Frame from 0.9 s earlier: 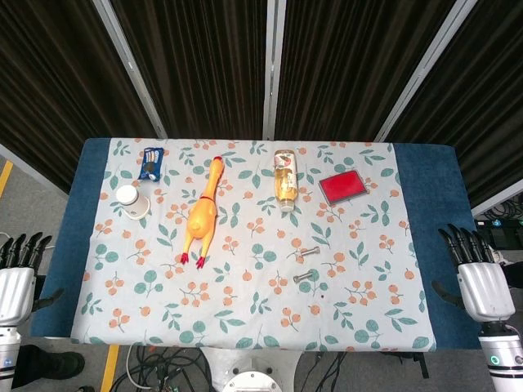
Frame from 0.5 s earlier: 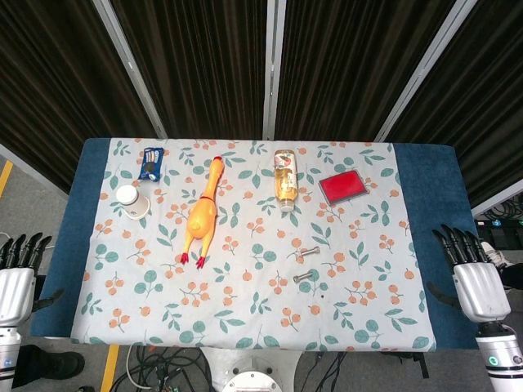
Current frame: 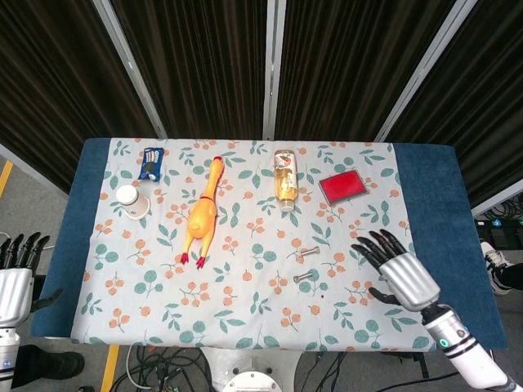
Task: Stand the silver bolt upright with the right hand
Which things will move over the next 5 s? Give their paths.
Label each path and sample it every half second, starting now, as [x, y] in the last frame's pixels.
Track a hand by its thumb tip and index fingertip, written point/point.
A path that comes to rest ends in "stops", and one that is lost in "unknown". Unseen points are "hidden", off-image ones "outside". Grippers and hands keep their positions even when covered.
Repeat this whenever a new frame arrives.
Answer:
silver bolt: [303, 277] [303, 277] [303, 277] [303, 277] [302, 279] hidden hidden hidden hidden hidden [288, 272]
left robot hand: [62, 288]/[49, 236] [60, 289]/[47, 237] [58, 292]/[43, 238] [56, 293]/[42, 240] stops
right robot hand: [369, 288]/[351, 246] [324, 276]/[310, 260] [314, 278]/[302, 266] [313, 278]/[307, 273] [308, 277]/[304, 273] [297, 267]/[289, 261] [287, 272]/[279, 269] [283, 273]/[275, 272] [282, 275]/[272, 279] [284, 272]/[270, 272] [298, 256]/[284, 237]

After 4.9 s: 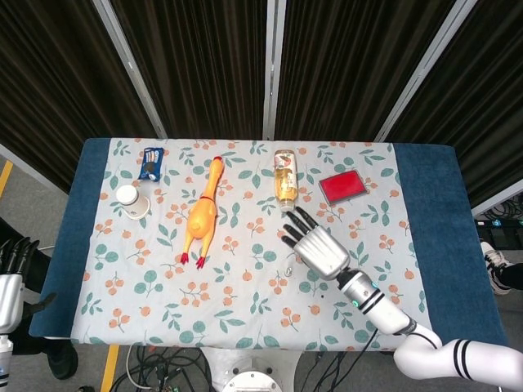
left robot hand: [56, 293]/[39, 240] [55, 294]/[38, 242] [55, 295]/[38, 243] [56, 296]/[39, 244] [57, 297]/[40, 244] [57, 297]/[41, 243] [58, 296]/[43, 243] [58, 297]/[43, 244] [59, 296]/[43, 243] [62, 294]/[46, 241] [71, 289]/[56, 236]
right robot hand: [297, 257]/[282, 238] [301, 249]/[290, 236] [304, 254]/[296, 245] [306, 257]/[300, 252] [305, 256]/[301, 252] [307, 256]/[302, 252] [307, 253]/[303, 248] [310, 249]/[306, 244] [317, 244]/[309, 233] [341, 243]/[331, 220] [413, 252]/[408, 216]

